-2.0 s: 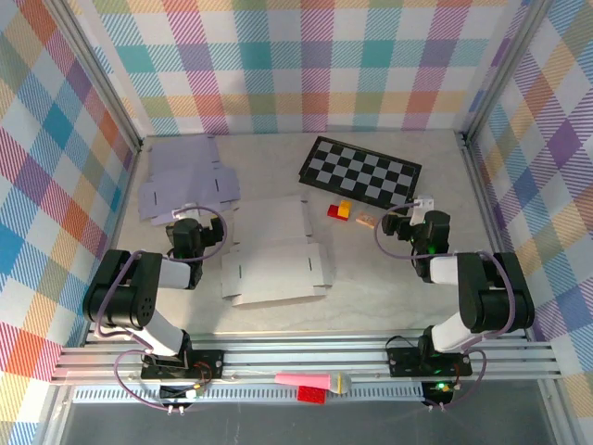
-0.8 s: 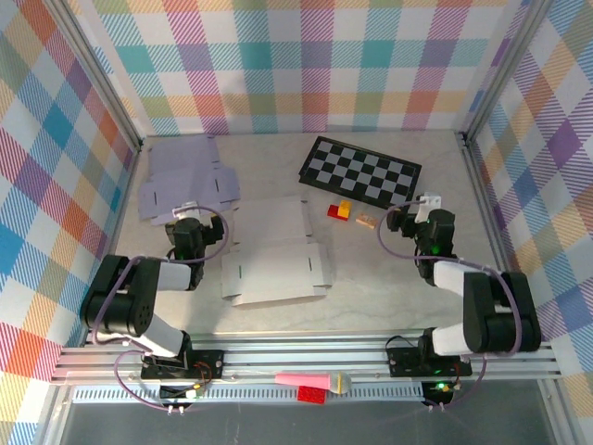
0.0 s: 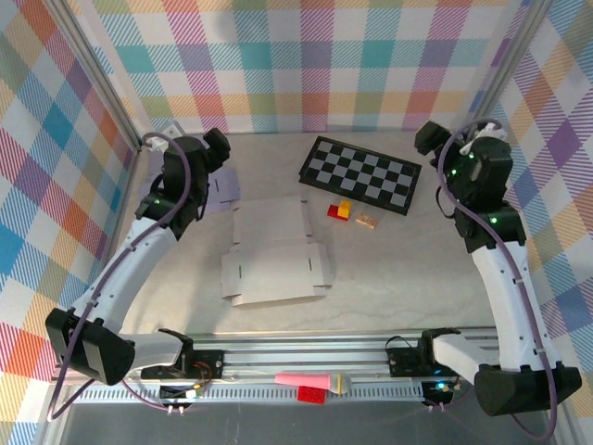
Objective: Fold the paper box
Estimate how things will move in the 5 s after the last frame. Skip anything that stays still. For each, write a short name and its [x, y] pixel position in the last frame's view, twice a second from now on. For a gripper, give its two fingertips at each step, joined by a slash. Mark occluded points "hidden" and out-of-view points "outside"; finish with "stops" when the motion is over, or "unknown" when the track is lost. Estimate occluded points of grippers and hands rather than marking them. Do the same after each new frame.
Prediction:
white paper box: [274, 252] [274, 252] [282, 253] [289, 254] [296, 255] [296, 256] [294, 252] [290, 240] [285, 217] [283, 201] [287, 211]
robot's left gripper: [187, 157]/[215, 136] [212, 236]/[227, 228] [226, 247]/[237, 241] [255, 250]/[265, 244] [260, 255]/[268, 248] [260, 256]/[268, 249] [259, 258]/[268, 251] [258, 258]/[267, 251] [238, 220]/[256, 209] [204, 182]/[225, 174] [202, 167]/[220, 155]
robot's right gripper: [426, 127]/[457, 147] [340, 245]/[357, 265] [319, 269]/[334, 292] [322, 273]/[334, 298] [321, 283]/[333, 307] [323, 287]/[331, 305] [323, 266]/[329, 282] [323, 264]/[323, 267] [310, 224]/[310, 224] [304, 172]/[304, 173] [313, 184]/[313, 185]

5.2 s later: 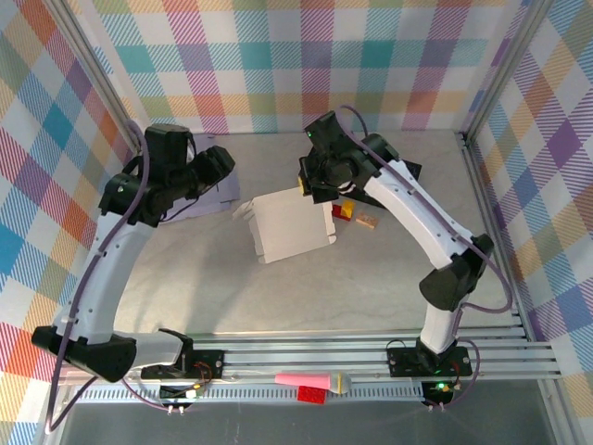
white paper box: [289, 218] [291, 233] [290, 234] [291, 231] [293, 231] [296, 230] [296, 229] [297, 228] [293, 229] stops
robot's left gripper: [210, 175]/[227, 162] [230, 196]/[245, 182] [217, 230]/[232, 225] [226, 221]/[242, 223] [246, 222]/[246, 222] [247, 217]/[247, 217] [248, 217]/[248, 217] [249, 217]/[249, 217] [234, 203]/[249, 200] [246, 200]/[255, 189] [254, 198]/[260, 190]
robot's right gripper: [304, 186]/[304, 186] [293, 188]/[293, 188] [292, 186]/[292, 186] [289, 188]/[289, 189] [292, 185]/[293, 186] [292, 177]/[295, 186] [290, 176]/[292, 182] stops

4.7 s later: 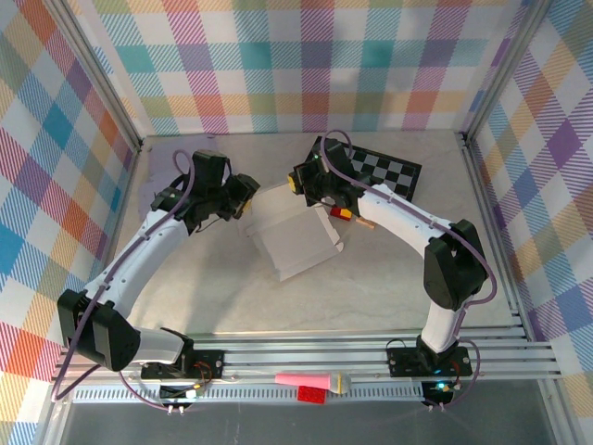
robot's left gripper: [249, 202]/[257, 190] [248, 198]/[257, 186] [204, 211]/[212, 200] [205, 240]/[212, 234] [209, 251]/[212, 249] [221, 245]/[226, 244] [233, 239]/[239, 240] [240, 242]/[246, 244] [242, 239]/[249, 240] [242, 235]/[251, 236] [242, 236]/[252, 236]
robot's right gripper: [289, 180]/[290, 181] [291, 185]/[291, 185] [288, 196]/[288, 196] [279, 196]/[279, 197] [276, 201]/[277, 202] [274, 199]/[274, 199] stops

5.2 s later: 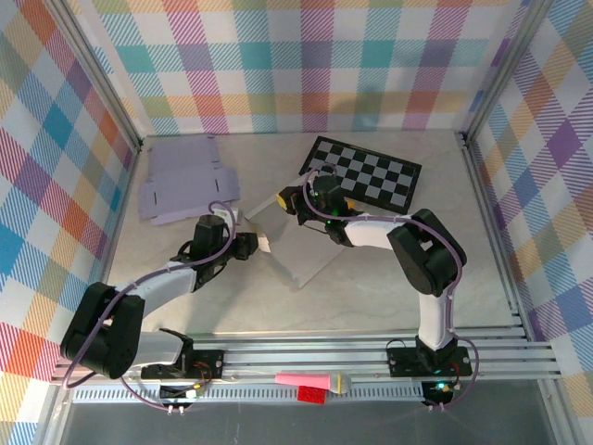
robot's left gripper: [246, 236]/[256, 237] [247, 237]/[258, 238] [245, 247]/[256, 249] [254, 254]/[264, 258] [219, 253]/[226, 251] [237, 247]/[247, 247] [247, 245]/[257, 247] [253, 245]/[262, 248] [250, 245]/[260, 247] [248, 243]/[258, 245] [245, 241]/[255, 242]

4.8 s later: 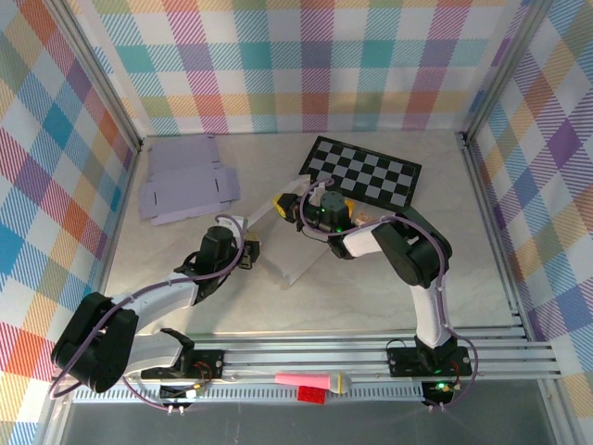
robot's left gripper: [245, 241]/[255, 243] [244, 240]/[254, 241] [244, 236]/[251, 237] [246, 233]/[249, 234] [243, 228]/[250, 228] [244, 225]/[244, 225] [242, 225]/[242, 225] [238, 228]/[238, 228] [238, 227]/[238, 227] [243, 229]/[243, 229] [248, 228]/[248, 228]
robot's right gripper: [273, 201]/[273, 201] [272, 201]/[272, 201] [272, 199]/[272, 200] [271, 196]/[271, 197] [271, 194]/[271, 194] [270, 190]/[270, 191] [269, 192]/[269, 192] [264, 194]/[269, 209] [280, 176]/[287, 196] [307, 164]/[319, 181] [308, 170]/[322, 182]

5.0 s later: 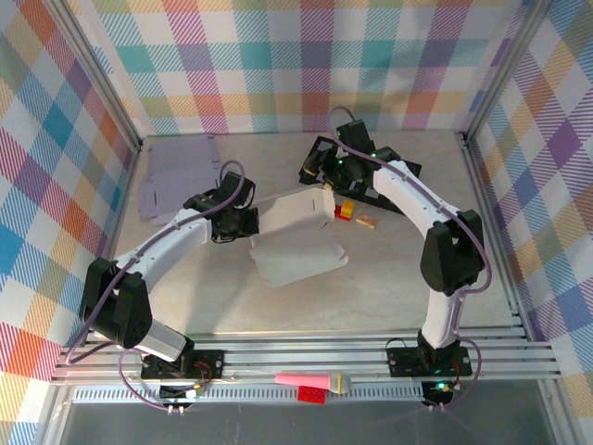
white paper box: [295, 234] [296, 236] [296, 227] [300, 216] [302, 211] stops
robot's left gripper: [248, 228]/[248, 228] [250, 228]/[250, 228] [250, 221]/[250, 221] [258, 208]/[258, 208] [259, 210]/[259, 210] [260, 210]/[260, 210] [261, 210]/[261, 210] [261, 210]/[261, 210] [261, 212]/[261, 212] stops
robot's right gripper: [308, 170]/[322, 182] [302, 181]/[315, 193] [335, 156]/[349, 166] [363, 173]/[373, 181] [356, 177]/[362, 182] [347, 182]/[352, 186] [338, 183]/[344, 186] [333, 187]/[338, 189] [327, 191]/[336, 191] stops

